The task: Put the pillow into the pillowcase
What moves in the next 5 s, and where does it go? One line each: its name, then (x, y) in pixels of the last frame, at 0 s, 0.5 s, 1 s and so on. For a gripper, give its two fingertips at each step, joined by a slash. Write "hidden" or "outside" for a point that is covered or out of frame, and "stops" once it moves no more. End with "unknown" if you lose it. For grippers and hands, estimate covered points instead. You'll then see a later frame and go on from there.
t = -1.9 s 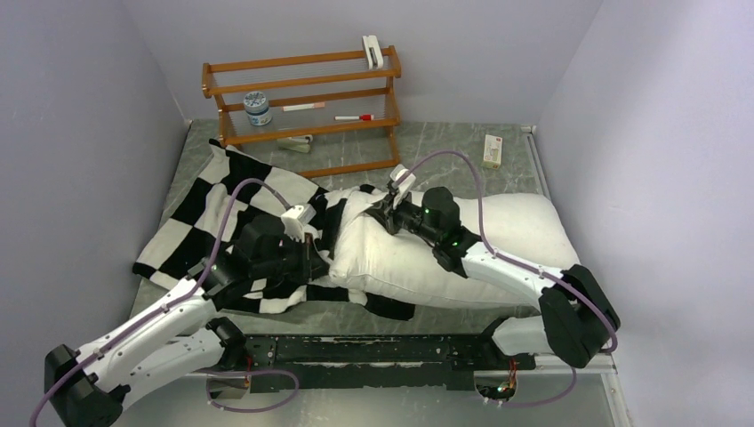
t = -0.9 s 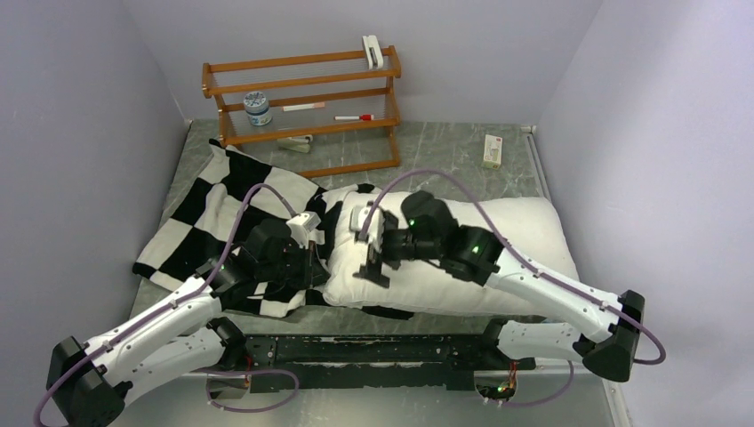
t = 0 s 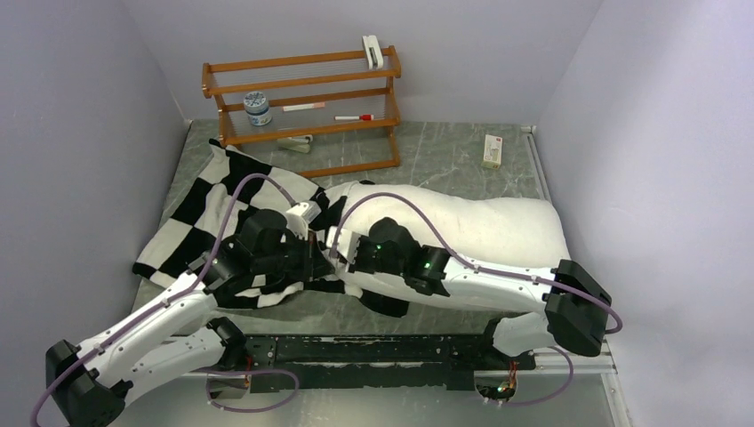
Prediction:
robot's left gripper: (334, 269)/(334, 269) (341, 274)/(341, 274) (339, 268)/(339, 268) (335, 264)/(343, 267) (321, 233)/(334, 234) (324, 211)/(343, 212) (363, 194)/(363, 194) (387, 210)/(387, 210) (365, 213)/(377, 216) (330, 251)/(342, 252) (339, 253)/(339, 253)
robot's right gripper: (344, 250)/(344, 249) (342, 245)/(343, 243) (339, 251)/(341, 248) (335, 250)/(351, 233) (354, 212)/(376, 198) (375, 196)/(398, 183) (380, 209)/(380, 209) (385, 198)/(385, 198) (396, 191)/(396, 191) (396, 189)/(396, 189) (374, 191)/(399, 175)

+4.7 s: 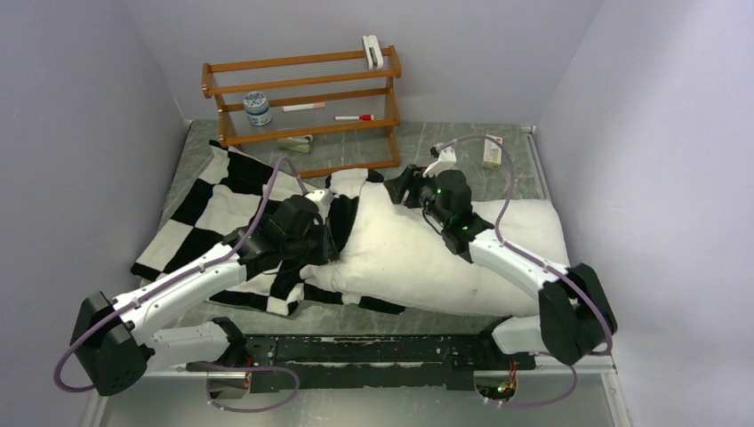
black and white checkered pillowcase: (249, 234) (249, 234) (249, 233) (251, 230) (252, 228) (252, 229) (253, 230) (257, 230) (260, 230) stops
robot's left gripper: (338, 255)/(338, 255) (339, 253)/(339, 253) (339, 246)/(339, 246) (343, 245)/(343, 245) (356, 251)/(356, 251) (347, 237)/(358, 237) (339, 205)/(357, 207) (341, 191)/(359, 192) (356, 196)/(357, 196) (392, 199)/(392, 199) (387, 208)/(392, 209)
robot's right gripper: (386, 182)/(403, 181) (354, 242)/(369, 210) (354, 254)/(356, 247) (355, 226)/(355, 225) (356, 222)/(356, 222) (364, 208)/(384, 199) (385, 176)/(413, 165) (384, 205)/(384, 204) (378, 207)/(378, 207) (379, 205)/(379, 205) (380, 197)/(388, 197)

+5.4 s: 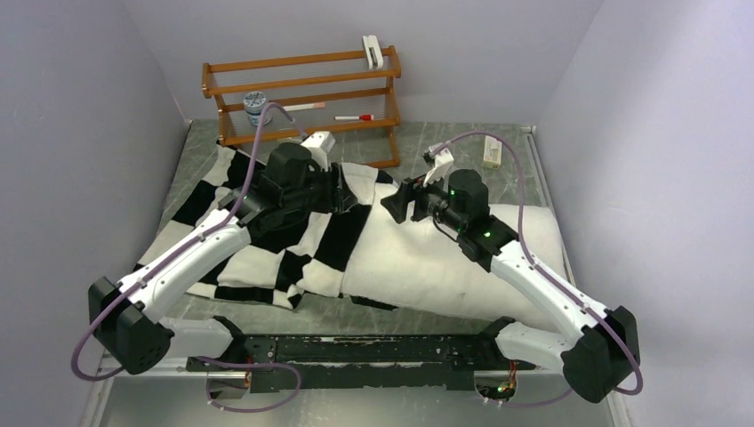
robot's left gripper: (342, 198)/(357, 200) (320, 236)/(335, 238) (320, 246)/(336, 249) (325, 248)/(338, 251) (351, 251)/(351, 251) (359, 263)/(360, 263) (350, 237)/(367, 241) (337, 192)/(360, 196) (338, 193)/(361, 198) (347, 195)/(348, 195) (378, 194)/(378, 194)
robot's right gripper: (382, 200)/(403, 191) (356, 268)/(368, 236) (358, 240)/(359, 239) (357, 222)/(358, 222) (359, 218)/(359, 218) (358, 219)/(365, 216) (386, 175)/(411, 168) (384, 194)/(401, 189) (380, 208)/(380, 208) (373, 212)/(374, 212) (374, 211)/(374, 211)

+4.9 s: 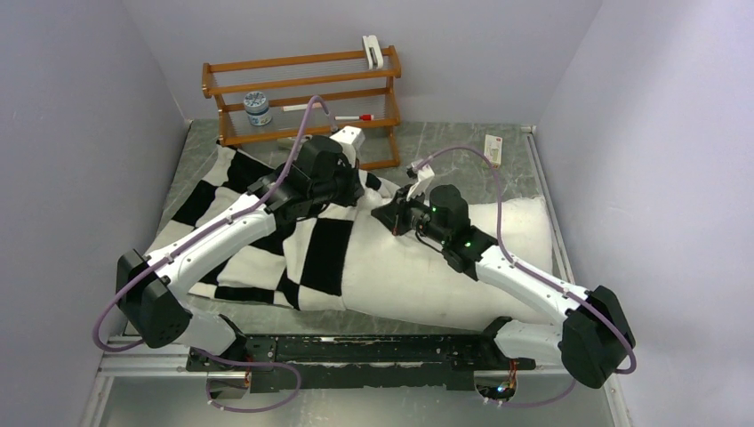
robot's left gripper: (365, 192)/(365, 192) (397, 201)/(397, 201) (376, 199)/(391, 203) (336, 233)/(352, 236) (330, 231)/(346, 233) (320, 219)/(339, 221) (314, 227)/(335, 231) (337, 235)/(338, 236) (358, 231)/(358, 231) (369, 234)/(369, 234) (346, 233)/(362, 236)
robot's right gripper: (374, 211)/(374, 211) (381, 208)/(381, 208) (397, 192)/(397, 192) (379, 184)/(398, 179) (367, 248)/(383, 217) (362, 253)/(366, 243) (358, 208)/(358, 207) (353, 211)/(354, 211) (358, 206)/(358, 206) (359, 205)/(359, 205) (354, 224)/(367, 213)

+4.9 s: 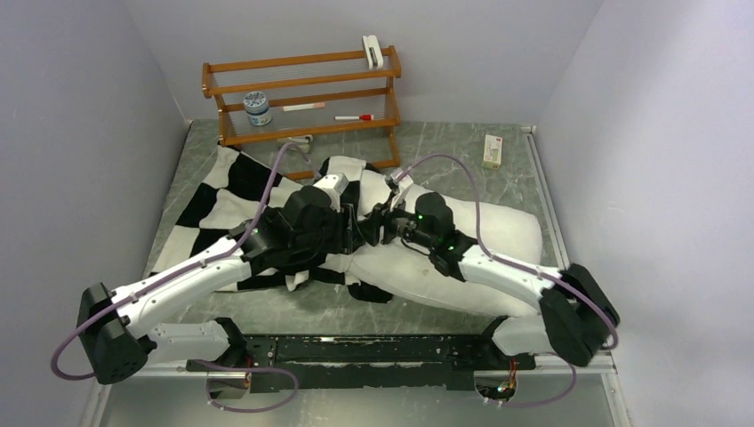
robot's left gripper: (350, 238)/(364, 240) (328, 184)/(350, 186) (344, 178)/(364, 180) (342, 176)/(358, 178) (353, 180)/(353, 180) (401, 180)/(401, 180) (413, 195)/(413, 195) (374, 188)/(388, 190) (332, 206)/(344, 207) (313, 197)/(326, 197) (329, 232)/(337, 234)
robot's right gripper: (352, 225)/(362, 217) (379, 176)/(400, 168) (377, 199)/(384, 196) (371, 209)/(372, 209) (370, 209)/(370, 209) (372, 211)/(372, 211) (381, 203)/(381, 203) (381, 202)/(395, 200) (365, 228)/(379, 212) (354, 275)/(363, 250) (363, 216)/(363, 216)

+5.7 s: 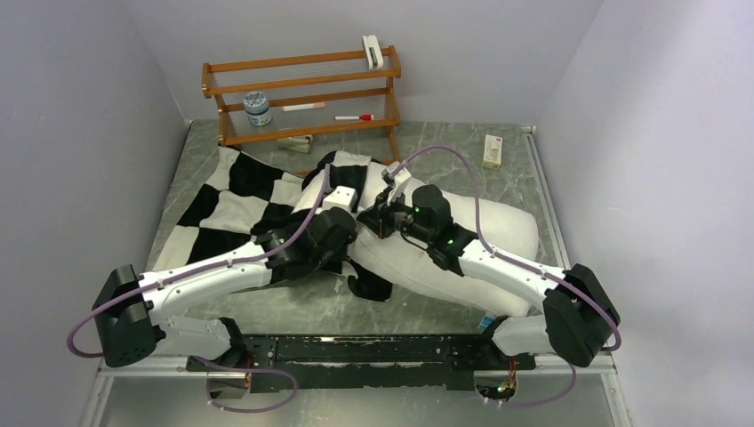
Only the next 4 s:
white pillow: (432, 242) (431, 242) (429, 243) (428, 247) (426, 252) stops
robot's left gripper: (347, 241)/(347, 241) (376, 258)/(376, 258) (367, 240)/(385, 245) (339, 196)/(361, 199) (339, 184)/(358, 187) (335, 186)/(352, 189) (381, 194)/(381, 194) (403, 199)/(403, 199) (381, 186)/(391, 187)
robot's right gripper: (358, 213)/(358, 213) (354, 213)/(354, 213) (370, 194)/(393, 183) (384, 178)/(407, 172) (371, 208)/(372, 208) (366, 211)/(367, 211) (365, 213)/(365, 213) (373, 207)/(374, 207) (378, 199)/(389, 198)

